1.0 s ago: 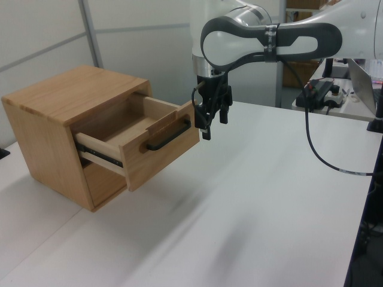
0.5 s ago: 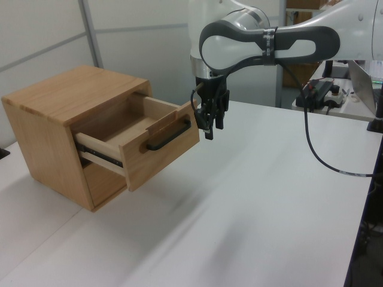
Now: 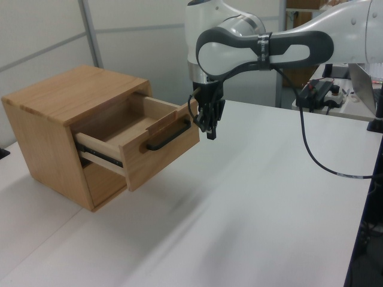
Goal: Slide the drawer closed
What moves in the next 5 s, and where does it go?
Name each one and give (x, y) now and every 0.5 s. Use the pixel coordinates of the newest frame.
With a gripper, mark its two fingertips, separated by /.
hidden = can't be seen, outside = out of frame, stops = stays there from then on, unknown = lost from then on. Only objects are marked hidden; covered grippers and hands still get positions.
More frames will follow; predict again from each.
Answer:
wooden drawer with black handle: (138, 136) (138, 136) (131, 134) (120, 130) (110, 126) (104, 124) (100, 122) (100, 122) (98, 121) stops
gripper: (212, 137)/(211, 138) (196, 143)/(196, 143) (182, 149)/(182, 149) (165, 148)/(165, 148) (147, 136)/(147, 136) (143, 125)/(143, 125) (141, 106)/(141, 106) (141, 109)/(141, 109) (136, 109)/(136, 109) (134, 107)/(133, 107) (139, 101)/(138, 101)

